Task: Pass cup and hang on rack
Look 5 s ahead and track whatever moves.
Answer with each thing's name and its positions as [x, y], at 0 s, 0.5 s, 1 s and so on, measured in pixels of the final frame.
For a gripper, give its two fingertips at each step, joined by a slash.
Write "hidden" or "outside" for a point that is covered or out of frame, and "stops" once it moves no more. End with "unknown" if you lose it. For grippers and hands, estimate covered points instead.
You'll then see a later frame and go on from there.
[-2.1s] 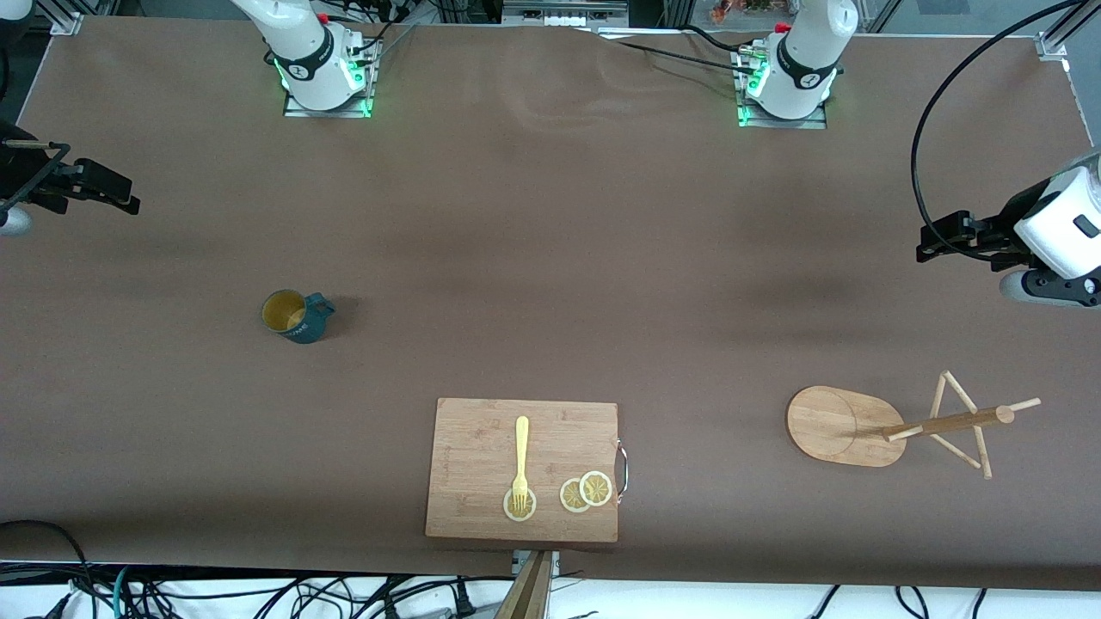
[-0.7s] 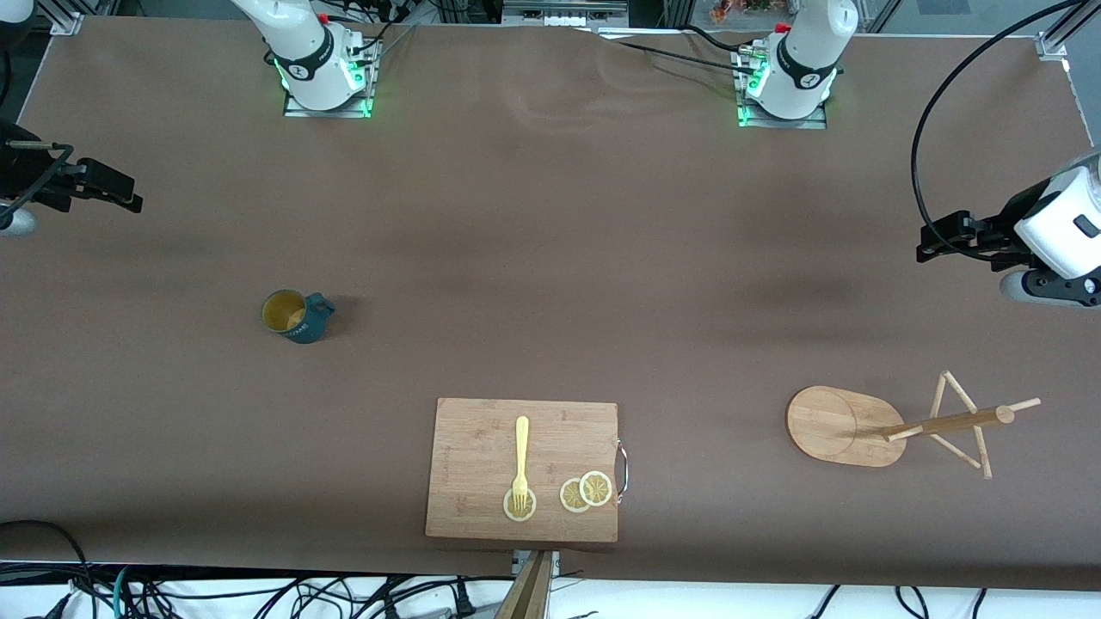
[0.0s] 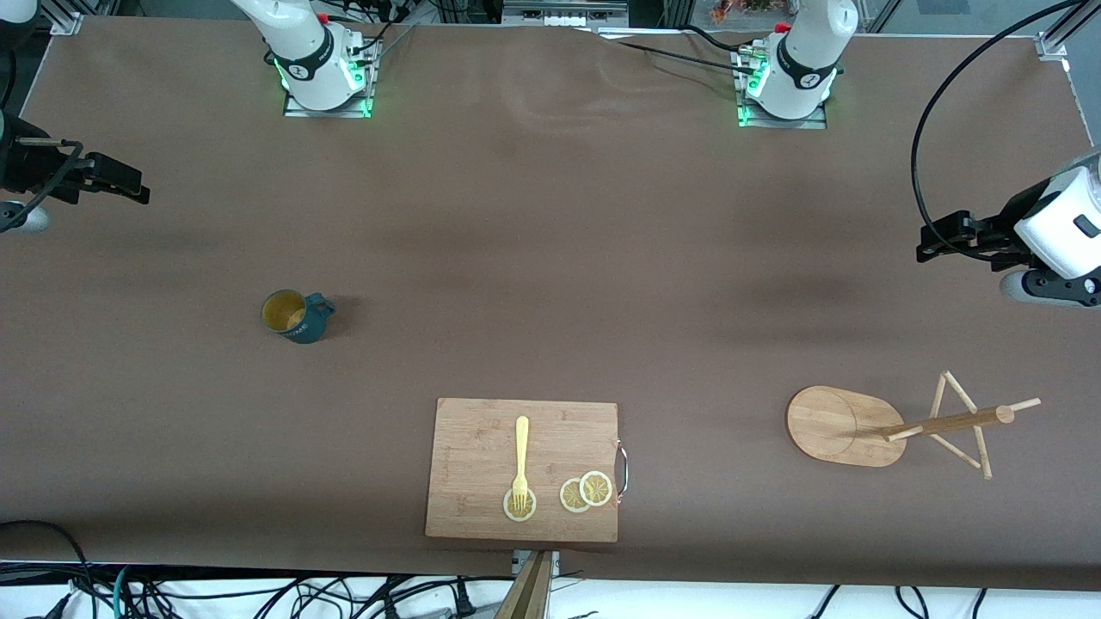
teal mug with yellow interior: [298, 316] [298, 316] [298, 316] [298, 316] [298, 316] [298, 318] [313, 322] [365, 307] [490, 276] [572, 275] [592, 285]
robot's right gripper: [79, 197]/[145, 197] [85, 197]/[150, 196] [112, 233]/[172, 214] [157, 300]/[212, 274] [213, 331]/[259, 309] [249, 340]/[276, 326] [266, 331]/[268, 330] [307, 315]/[310, 314] [458, 281]/[461, 280] [556, 282]/[558, 282] [560, 293]/[578, 290]

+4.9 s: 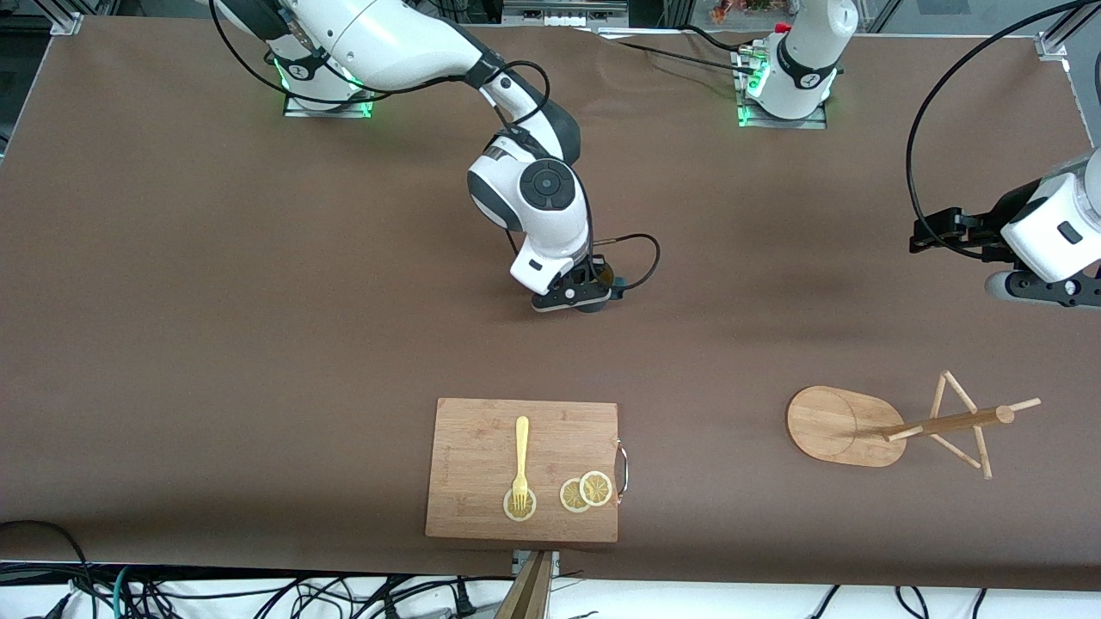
teal mug with yellow interior: [592, 285] [592, 285] [592, 285] [592, 285] [592, 285] [592, 285] [592, 285] [592, 285] [592, 285] [599, 295] [607, 306]
robot's left gripper: [913, 245]/[980, 253] [858, 240]/[918, 263] [793, 229]/[824, 278] [733, 265]/[740, 317] [704, 266]/[706, 316] [671, 268]/[672, 314] [641, 267]/[642, 310] [619, 271]/[621, 313] [611, 269]/[613, 310] [607, 281]/[608, 300] [617, 297]/[619, 306]
robot's right gripper: [566, 289]/[575, 287] [489, 291]/[538, 289] [293, 283]/[360, 287] [115, 255]/[183, 251] [103, 234]/[166, 233] [75, 201]/[140, 202] stops

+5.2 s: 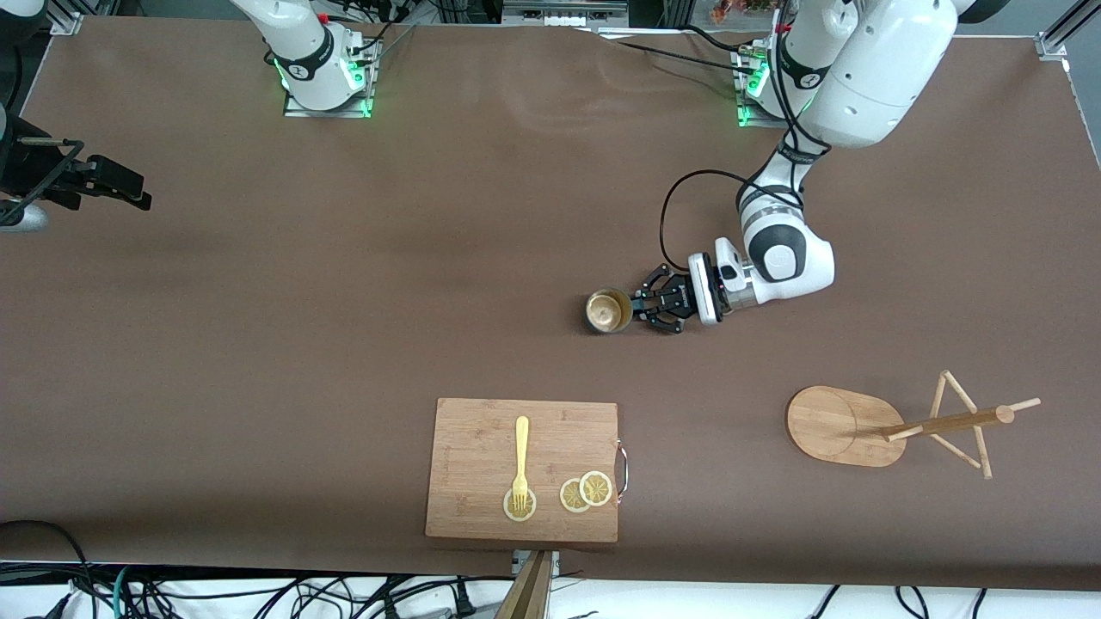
teal mug with yellow interior: [611, 311] [696, 321] [782, 330] [845, 338] [881, 345] [903, 345] [920, 351] [934, 371] [945, 388] [938, 384] [936, 383]
robot's left gripper: [623, 304]/[625, 313] [676, 308]/[678, 318] [797, 304]/[795, 312] [868, 311]/[863, 314] [894, 313]/[887, 316] [914, 310]/[907, 313] [931, 320]/[923, 322] [943, 346]/[934, 348] [949, 355]/[939, 356] [952, 353]/[933, 356] [953, 330]/[918, 341]

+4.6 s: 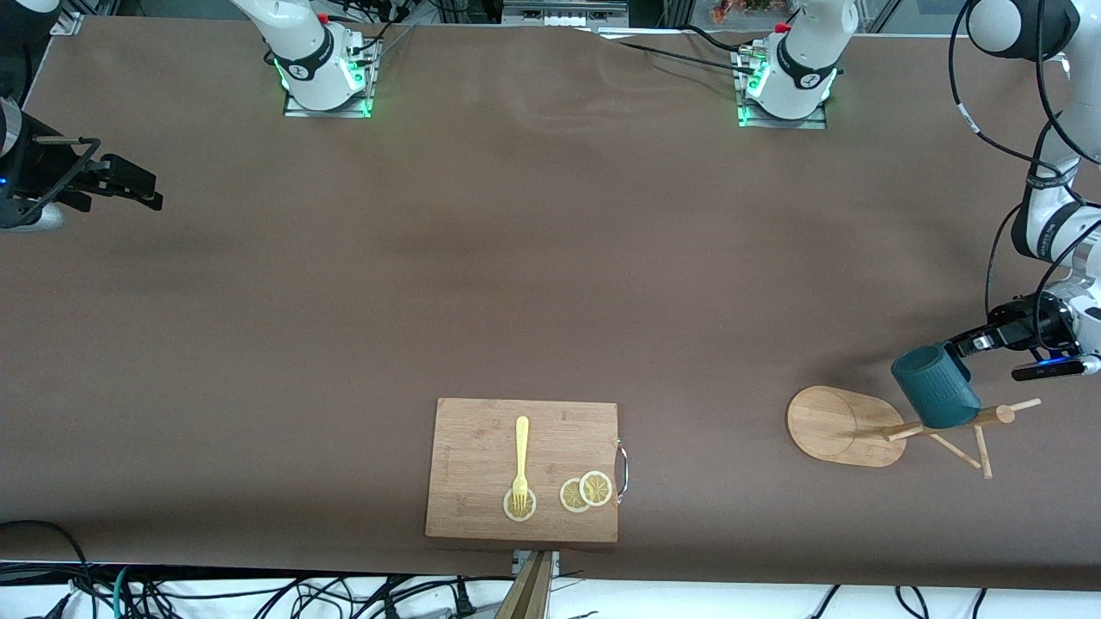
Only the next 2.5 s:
robot's left gripper: [957, 351]/[930, 357] [946, 311]/[914, 323] [939, 244]/[918, 259] [922, 197]/[925, 216] [909, 208]/[939, 226] [923, 235]/[980, 261]

